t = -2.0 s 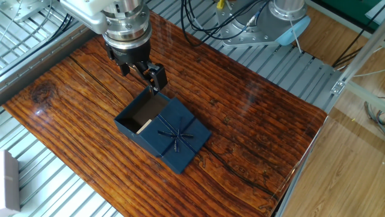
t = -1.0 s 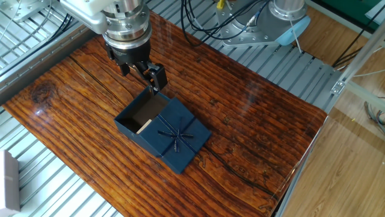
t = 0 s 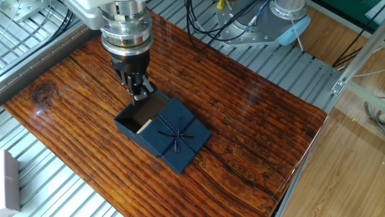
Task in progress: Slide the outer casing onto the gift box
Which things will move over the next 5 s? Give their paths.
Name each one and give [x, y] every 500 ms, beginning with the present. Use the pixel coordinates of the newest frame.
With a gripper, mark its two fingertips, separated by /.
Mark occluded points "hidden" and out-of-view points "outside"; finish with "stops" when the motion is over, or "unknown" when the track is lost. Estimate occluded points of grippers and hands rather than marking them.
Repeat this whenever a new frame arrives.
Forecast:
gripper: [136, 101]/[136, 101] [150, 99]/[150, 99] [170, 94]/[170, 94] [178, 96]/[178, 96] [175, 95]/[174, 95] [170, 97]/[170, 97] [180, 101]/[180, 101] [194, 107]/[193, 107] [202, 120]/[201, 120] [202, 129]/[202, 129] [202, 125]/[202, 125]

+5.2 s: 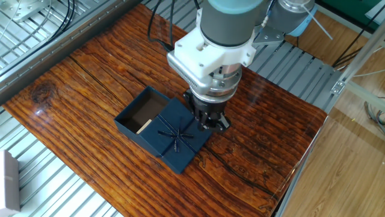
dark blue lid with ribbon bow: [175, 136] [175, 136] [175, 136] [175, 136] [175, 136] [175, 136] [175, 136] [175, 135] [174, 134] [172, 132] [169, 129]
gripper: [202, 126]/[202, 126] [207, 141]/[206, 141] [205, 151]/[204, 151] [203, 153]/[203, 152] [206, 154]/[206, 154] [204, 156]/[204, 156] [202, 156]/[201, 156] [201, 155]/[201, 154] [200, 151]/[200, 151] [199, 149]/[199, 148] [196, 144]/[196, 144]

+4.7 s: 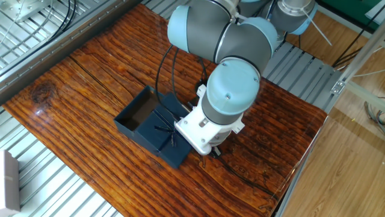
dark blue lid with ribbon bow: [171, 131] [167, 128] [161, 124] [156, 121] [152, 119] [152, 119] [152, 119] [151, 118] [146, 117] [142, 115] [138, 114]
dark blue gift box base: [152, 122] [150, 120] [144, 118] [138, 116] [135, 115] [135, 115] [135, 115] [134, 115] [129, 114] [125, 113] [121, 112]
gripper: [198, 147]/[198, 147] [195, 143]/[195, 143] [192, 139]/[192, 139] [186, 131]/[186, 131] [180, 125]/[180, 125] [182, 127]/[182, 127] [183, 129]/[183, 129] [180, 130]/[180, 130] [176, 129]/[176, 129] [171, 126]/[171, 126] [167, 124]/[167, 123]

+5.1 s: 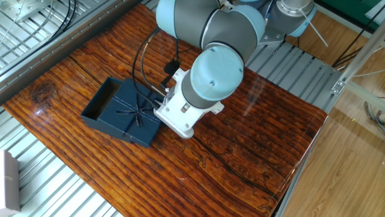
dark blue lid with ribbon bow: [137, 113] [131, 112] [131, 112] [131, 112] [131, 112] [131, 112] [130, 112] [126, 110] [123, 108] [117, 106] [117, 106]
dark blue gift box base: [120, 112] [114, 110] [114, 110] [114, 110] [114, 110] [114, 110] [113, 110] [109, 109] [105, 108] [99, 106] [99, 106]
gripper: [166, 123]/[166, 123] [157, 118]/[157, 118] [163, 121]/[163, 121] [165, 124]/[165, 124] [164, 125]/[164, 124] [162, 124]/[162, 124] [157, 127]/[157, 127] [151, 125]/[151, 125] [149, 121]/[149, 121] [143, 115]/[143, 114] [147, 119]/[147, 119]

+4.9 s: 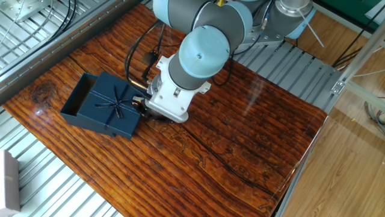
dark blue lid with ribbon bow: [117, 106] [117, 106] [117, 106] [117, 106] [115, 106] [109, 104] [103, 102] [99, 101] [96, 100] [90, 97] [87, 96]
dark blue gift box base: [99, 106] [99, 106] [99, 106] [99, 106] [98, 106] [94, 105] [89, 103] stops
gripper: [146, 118]/[146, 118] [147, 123]/[147, 122] [142, 127]/[141, 127] [139, 130]/[138, 129] [137, 131]/[137, 130] [130, 130]/[130, 129] [123, 126]/[123, 125] [118, 122]/[118, 122] [118, 123]/[118, 123] [112, 117]/[112, 117] [107, 111]/[107, 111]

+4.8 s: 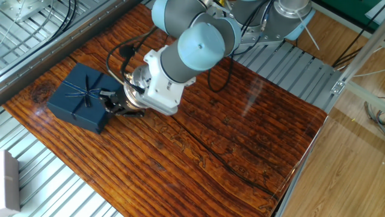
gripper: [109, 113]/[108, 113] [109, 112]/[108, 112] [118, 118]/[118, 118] [117, 120]/[117, 120] [111, 117]/[111, 117] [105, 115]/[105, 115] [103, 114]/[103, 114] [104, 115]/[104, 115] [111, 118]/[110, 118] [118, 113]/[117, 113] [113, 107]/[113, 107]

